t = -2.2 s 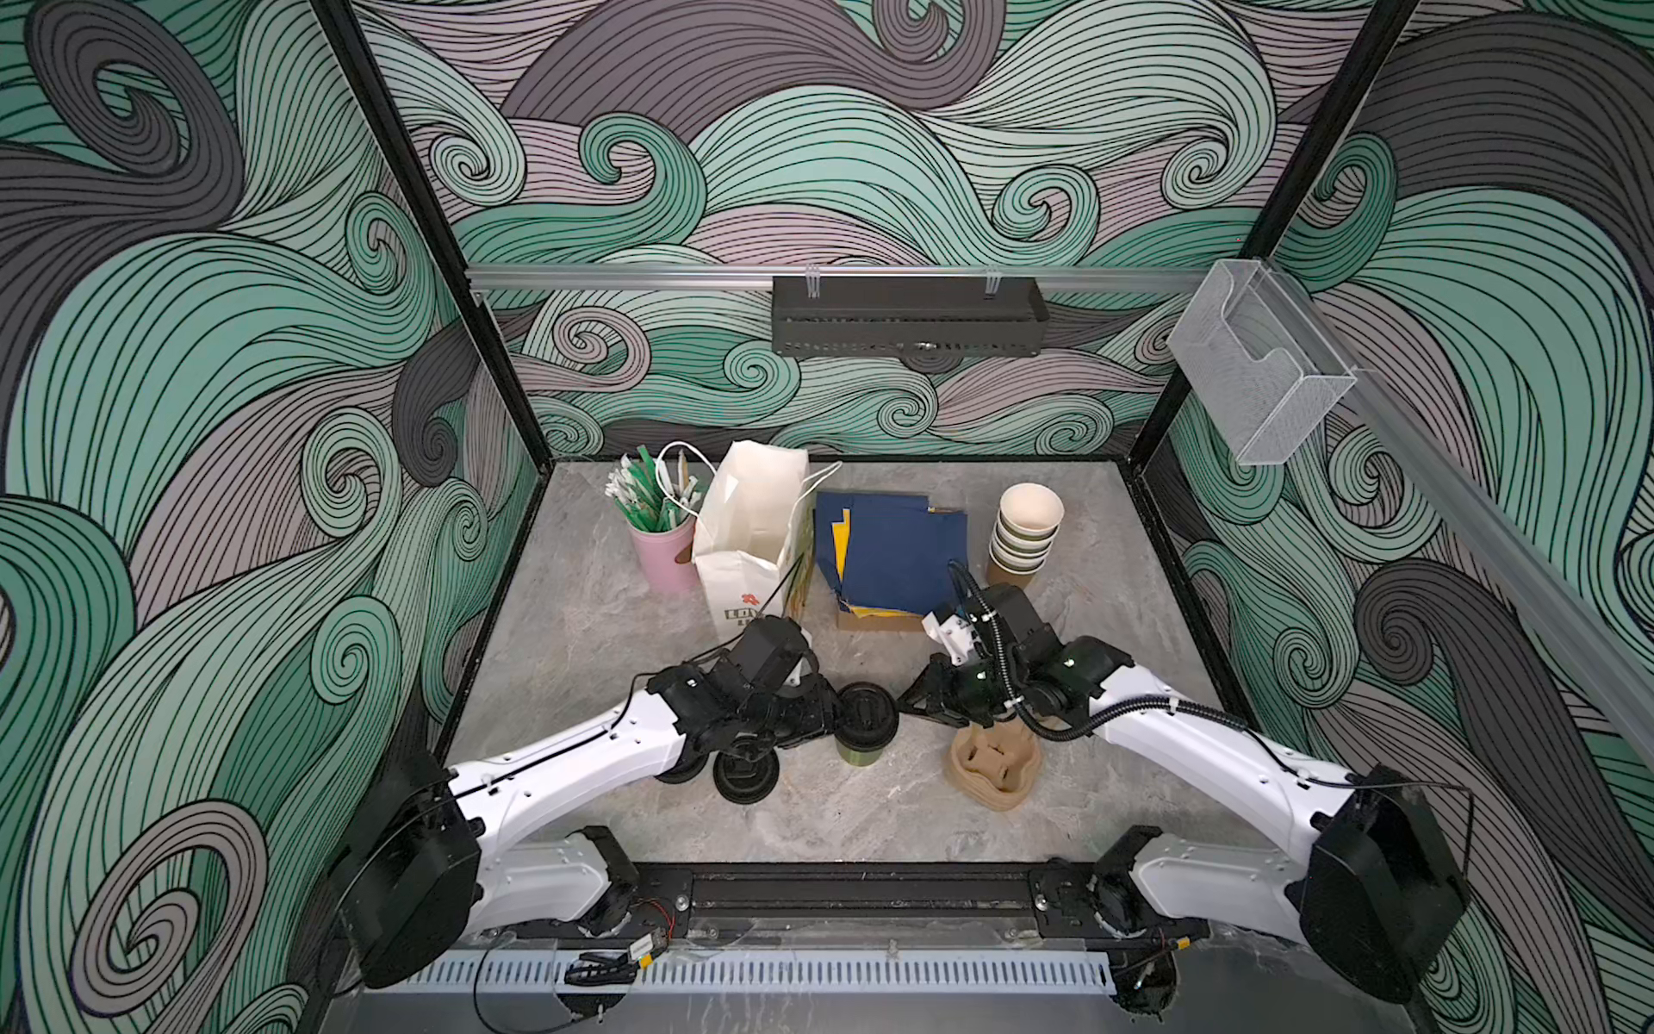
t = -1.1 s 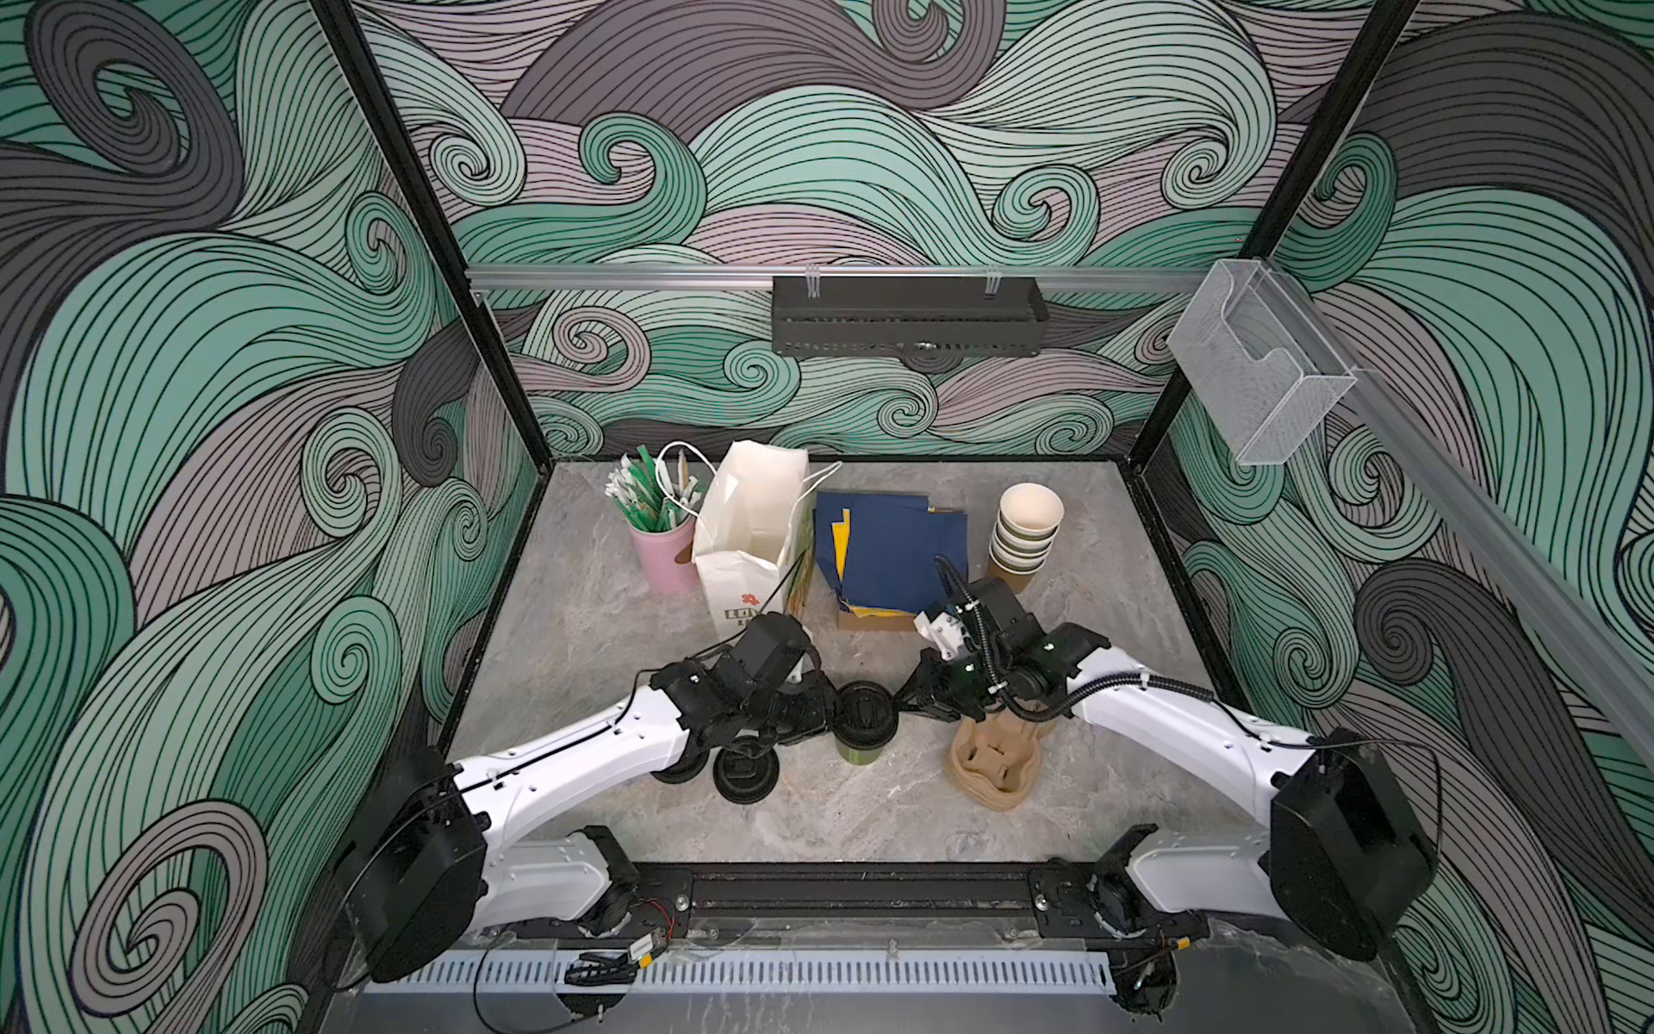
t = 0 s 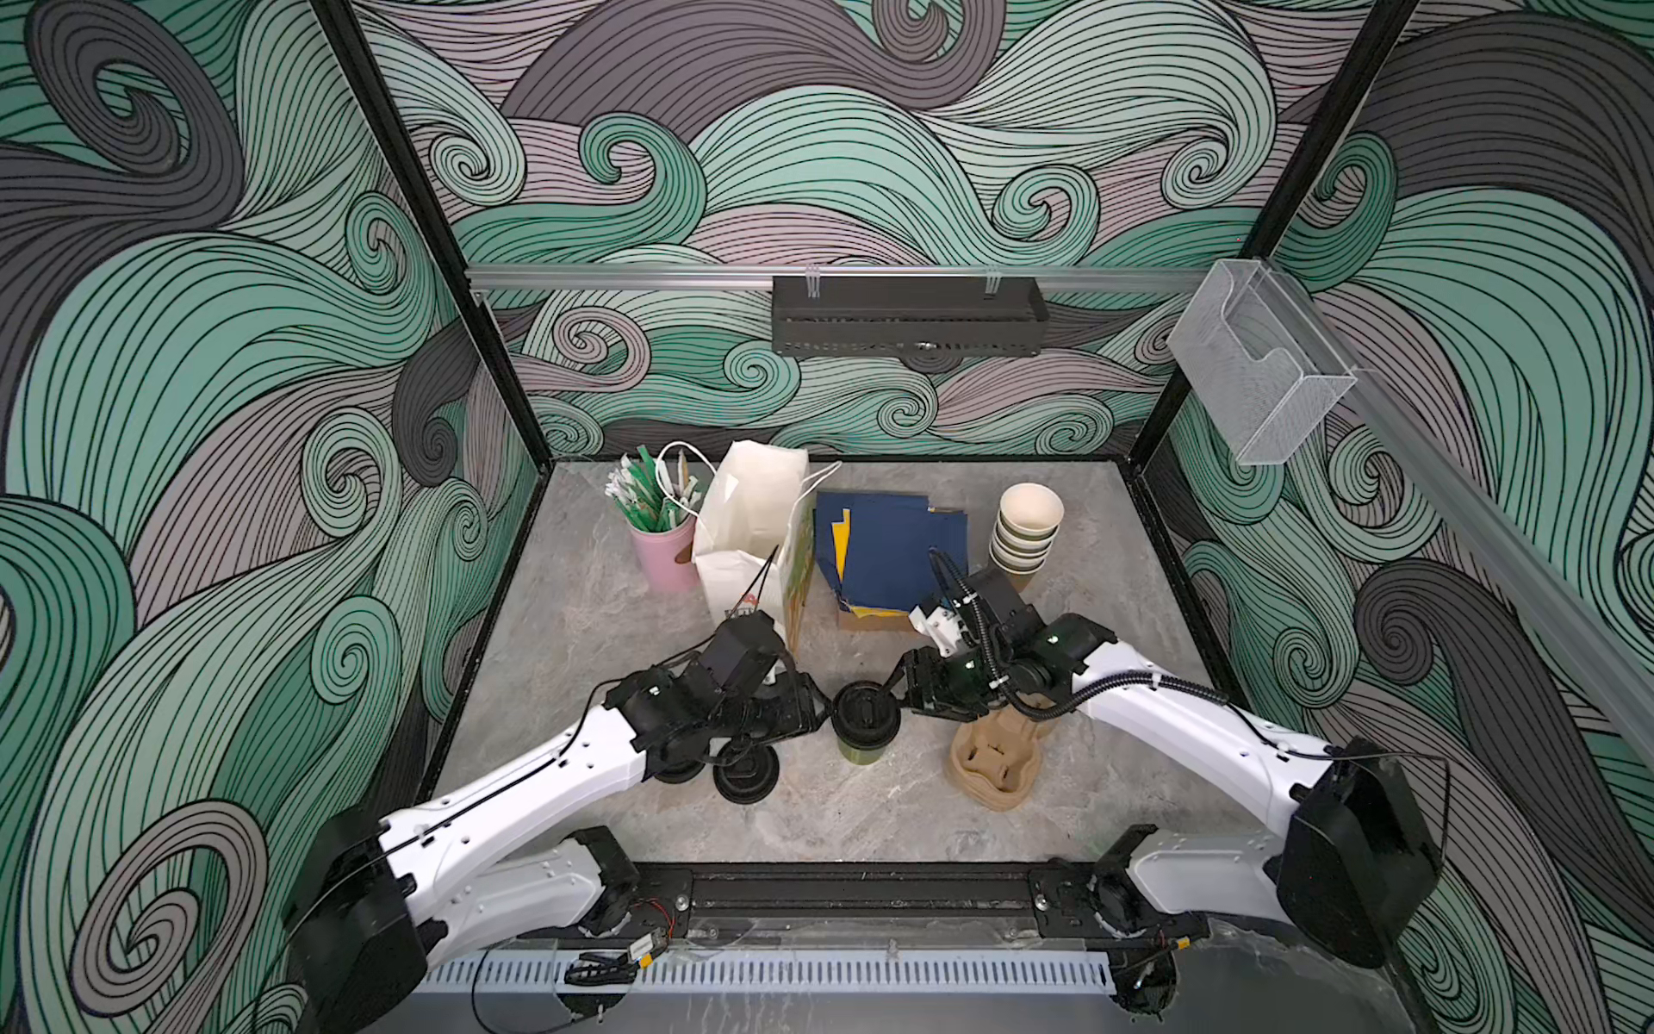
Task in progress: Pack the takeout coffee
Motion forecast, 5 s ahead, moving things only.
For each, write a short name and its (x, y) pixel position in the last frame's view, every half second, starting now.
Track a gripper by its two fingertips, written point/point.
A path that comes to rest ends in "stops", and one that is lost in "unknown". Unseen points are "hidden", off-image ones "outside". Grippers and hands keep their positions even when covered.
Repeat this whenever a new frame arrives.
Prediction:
robot's left gripper: (800, 719)/(831, 709) (808, 762)/(830, 753) (823, 753)/(841, 745) (829, 744)/(843, 737) (832, 739)/(843, 735) (828, 737)/(842, 732) (816, 718)/(835, 712) (722, 709)/(746, 698) (741, 676)/(768, 666) (761, 673)/(788, 664) (762, 669)/(788, 658)
robot's right gripper: (878, 701)/(910, 709) (872, 709)/(903, 718) (870, 712)/(899, 720) (870, 714)/(899, 721) (871, 714)/(900, 721) (870, 714)/(899, 721) (869, 705)/(903, 715) (978, 602)/(1016, 615) (1044, 518)/(1088, 533) (1047, 508)/(1071, 514) (1053, 516)/(1057, 516)

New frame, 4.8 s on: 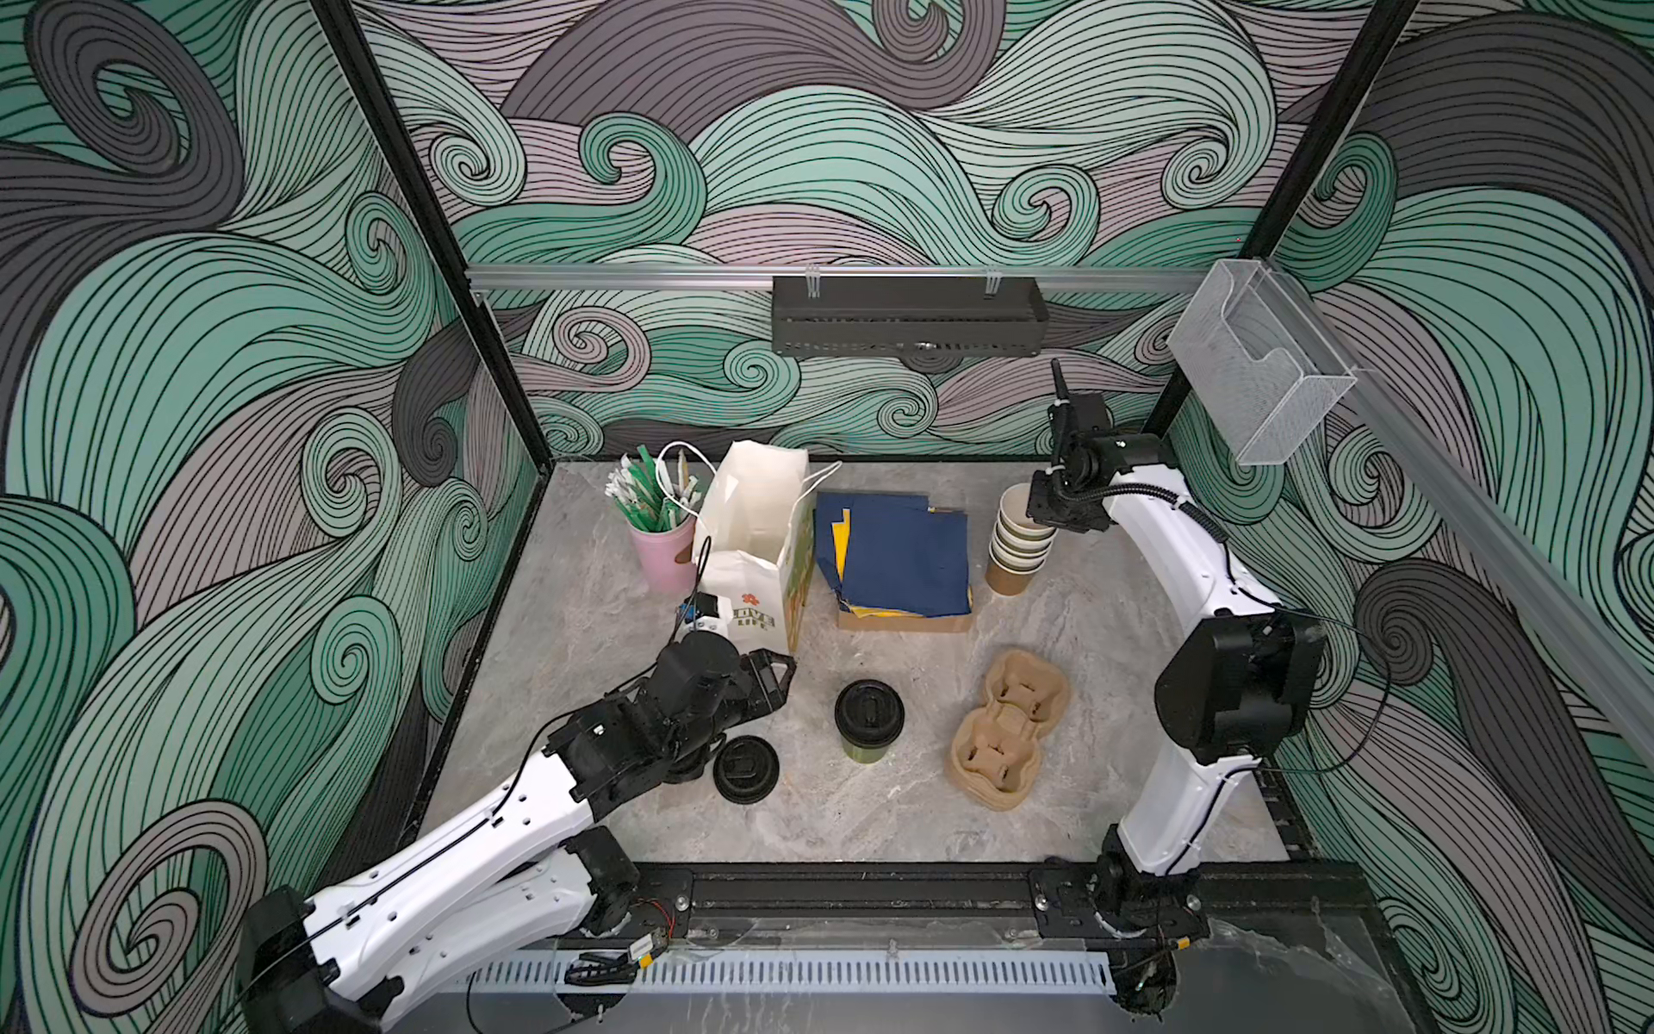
green paper cup: (1026, 525) (1029, 520) (1044, 491) (982, 544) (920, 597) (823, 680) (776, 694) (762, 695) stops
robot's left gripper: (767, 673)/(793, 662) (746, 663)/(772, 652) (729, 660)/(755, 647) (709, 664)/(736, 649) (652, 688)/(685, 662) (605, 692)/(631, 655) (590, 716)/(619, 674) (595, 718)/(625, 675) (602, 721)/(637, 681) (678, 777)/(723, 752) (703, 781)/(761, 760)
robot's right gripper: (1048, 514)/(1061, 517) (1059, 511)/(1060, 511) (1080, 485)/(1080, 485) (1090, 453)/(1091, 453) (951, 581)/(952, 581) (820, 666)/(820, 665) (789, 664)/(790, 664) (783, 674)/(784, 674) (773, 671)/(797, 657) (868, 650)/(903, 637) (918, 648)/(954, 640)

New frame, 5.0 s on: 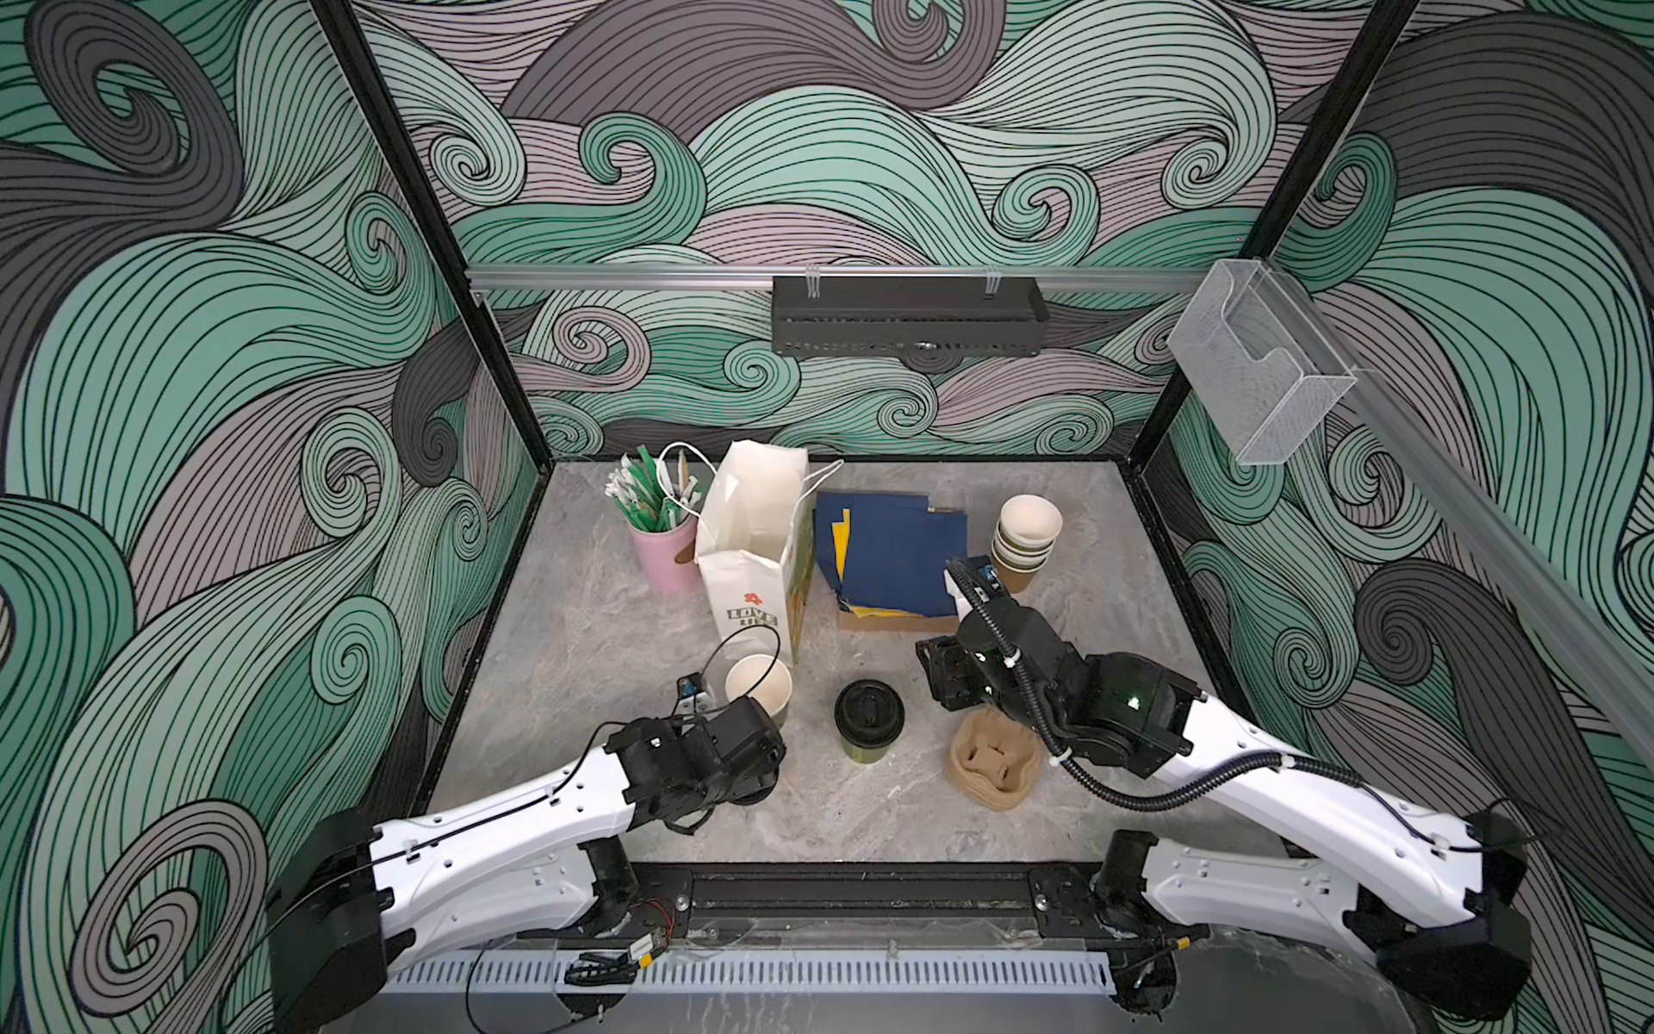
black plastic cup lid: (744, 768) (744, 768) (744, 768) (740, 768) (742, 768) (744, 767) (742, 765) (739, 763) (739, 760) (718, 757) (693, 703)
robot's left gripper: (703, 781)/(761, 760) (713, 781)/(771, 770) (703, 787)/(759, 773) (688, 782)/(744, 763) (703, 781)/(759, 767) (672, 788)/(729, 770) (677, 782)/(731, 764) (675, 783)/(727, 763) (676, 781)/(723, 765) (653, 790)/(700, 772) (666, 713)/(715, 704)
robot's right gripper: (918, 648)/(954, 640) (927, 654)/(964, 646) (933, 655)/(971, 647) (936, 657)/(974, 650) (940, 663)/(978, 657) (942, 662)/(979, 656) stops

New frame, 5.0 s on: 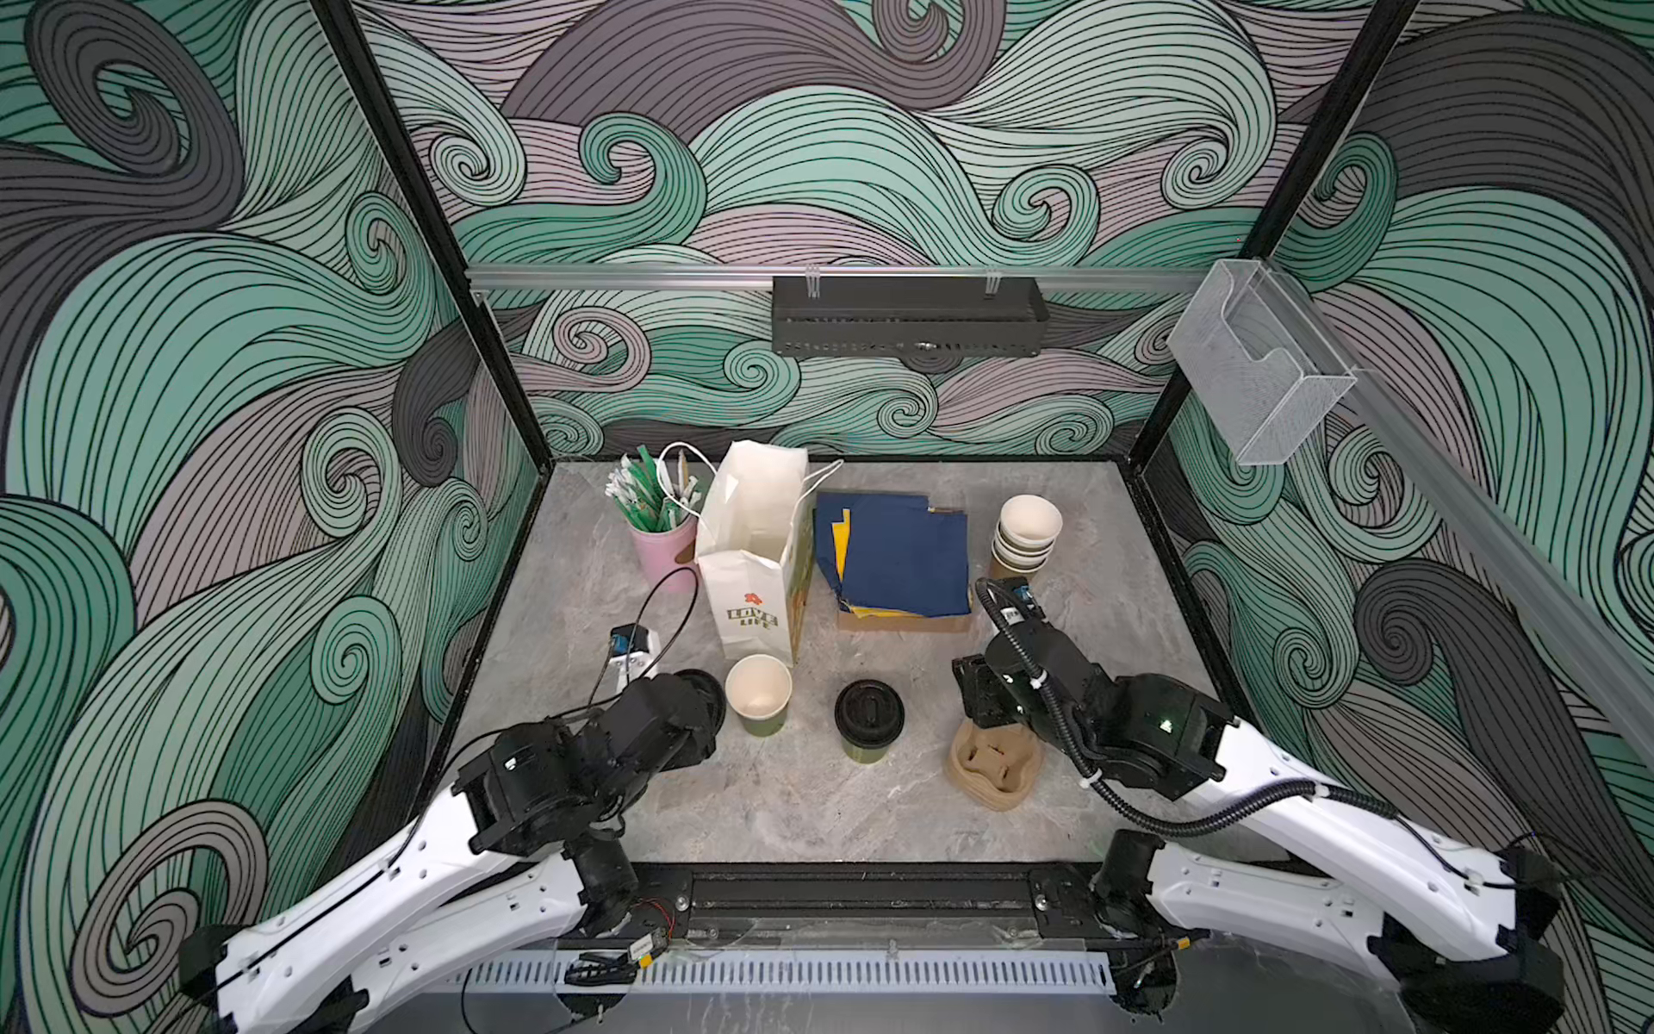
black plastic cup lid: (693, 703) (762, 682) stops
robot's left gripper: (666, 713)/(715, 704) (727, 676)/(775, 680) (739, 672)/(785, 672) (736, 685)/(782, 687) (737, 682)/(783, 683) (733, 684)/(779, 685) stops

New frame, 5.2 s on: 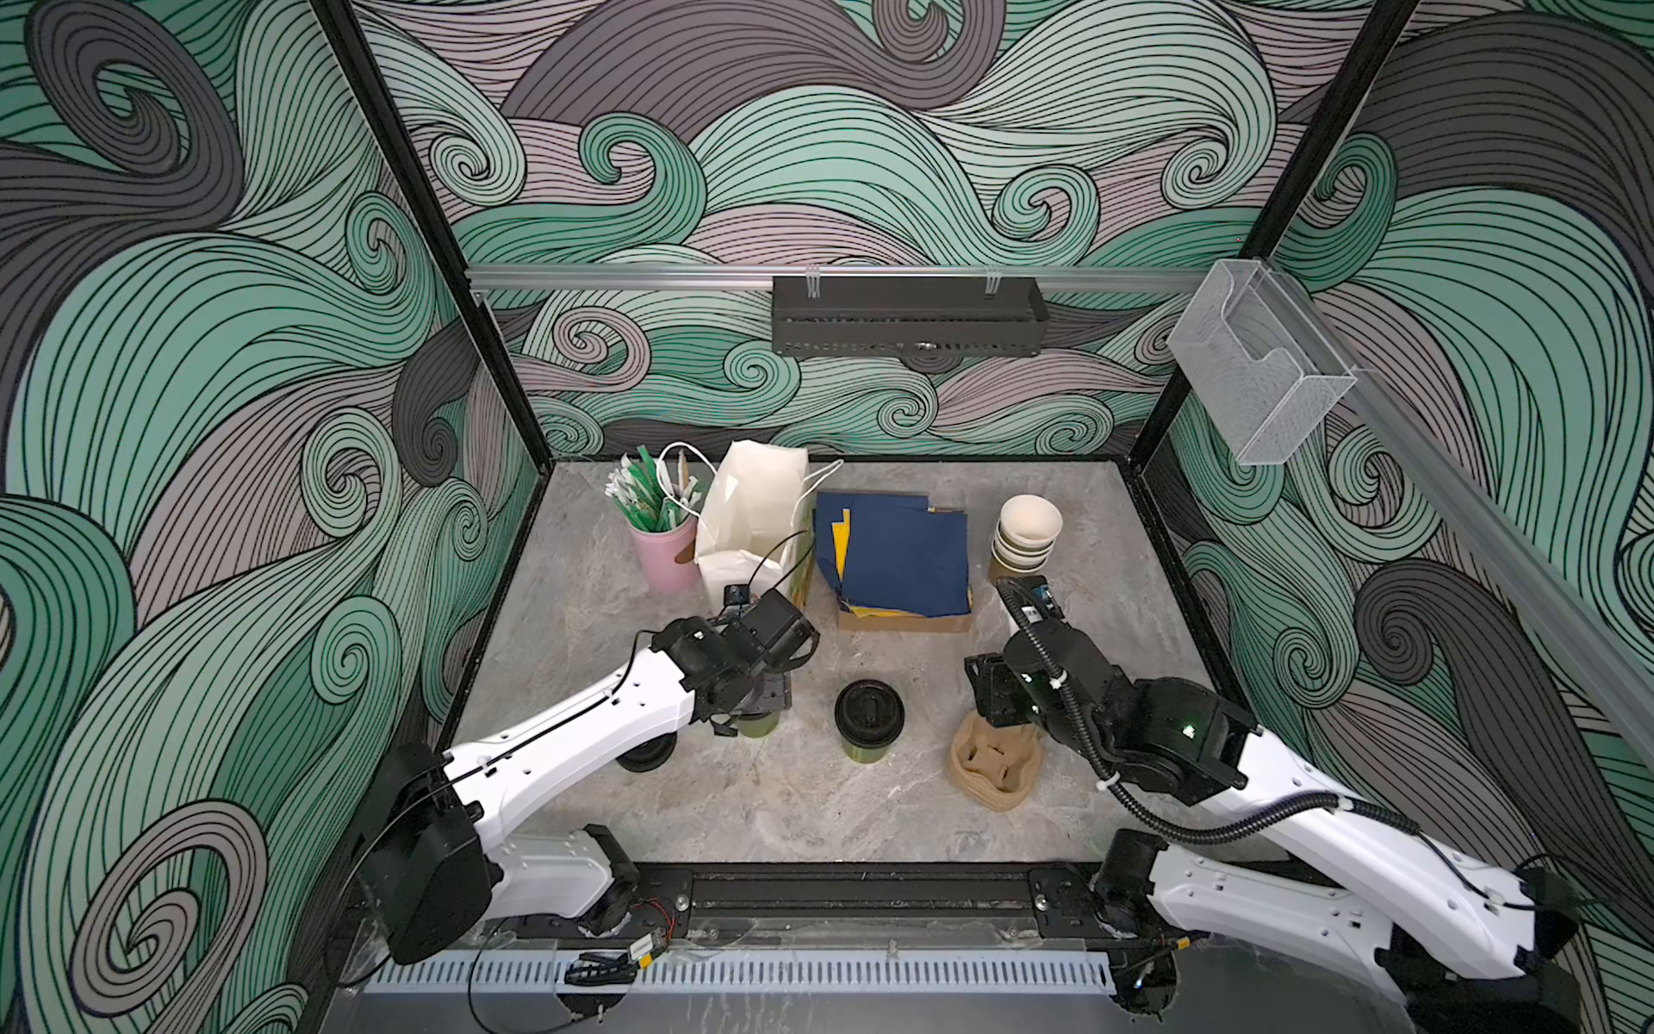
robot's left gripper: (724, 690)/(774, 686) (726, 693)/(776, 687) (731, 697)/(781, 691) (730, 703)/(780, 699) (732, 711)/(782, 711) (736, 705)/(789, 708) stops
robot's right gripper: (966, 664)/(1004, 660) (968, 662)/(1007, 659) (968, 663)/(1006, 659) (967, 663)/(1005, 660) (968, 664)/(1006, 661) (969, 665)/(1007, 662) (969, 665)/(1007, 661) (969, 665)/(1007, 661) (969, 664)/(1007, 661) (965, 667)/(1003, 664) (861, 679)/(892, 674)

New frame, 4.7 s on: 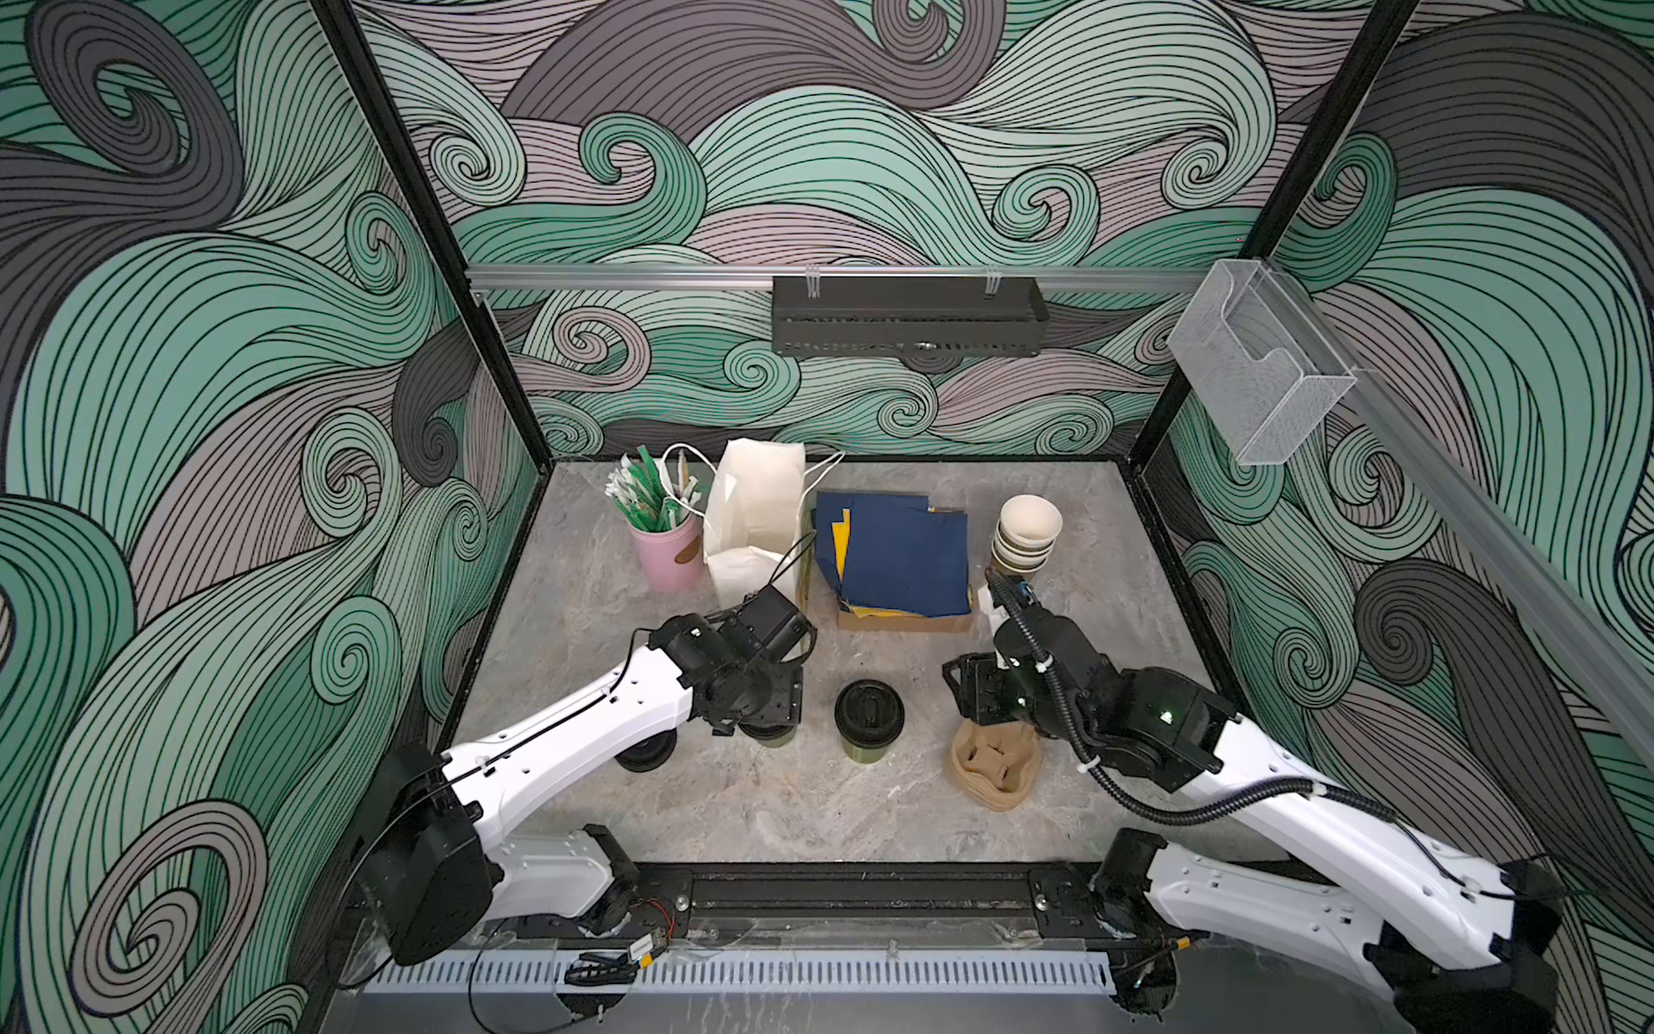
green paper cup: (770, 708) (773, 713) (773, 712) (773, 711) (761, 716) (745, 748) (742, 752) (743, 749) (746, 745) stops
black plastic cup lid: (768, 706) (770, 708) (770, 708) (770, 708) (758, 713) (742, 743) (741, 747) (743, 744) stops
robot's left gripper: (741, 705)/(794, 706) (743, 709)/(796, 711) (734, 716)/(788, 718) (742, 704)/(795, 709) (733, 708)/(784, 714) (714, 735)/(766, 744) (714, 739)/(767, 750) (713, 734)/(771, 747) (721, 726)/(774, 738) stops
robot's right gripper: (941, 671)/(977, 667) (840, 671)/(866, 665) (826, 670)/(851, 665) (828, 666)/(855, 662) (827, 667)/(853, 662) (828, 671)/(854, 667) (822, 690)/(847, 684) (810, 704)/(836, 698) (807, 703)/(832, 697) (796, 701)/(822, 695) (775, 703)/(801, 696)

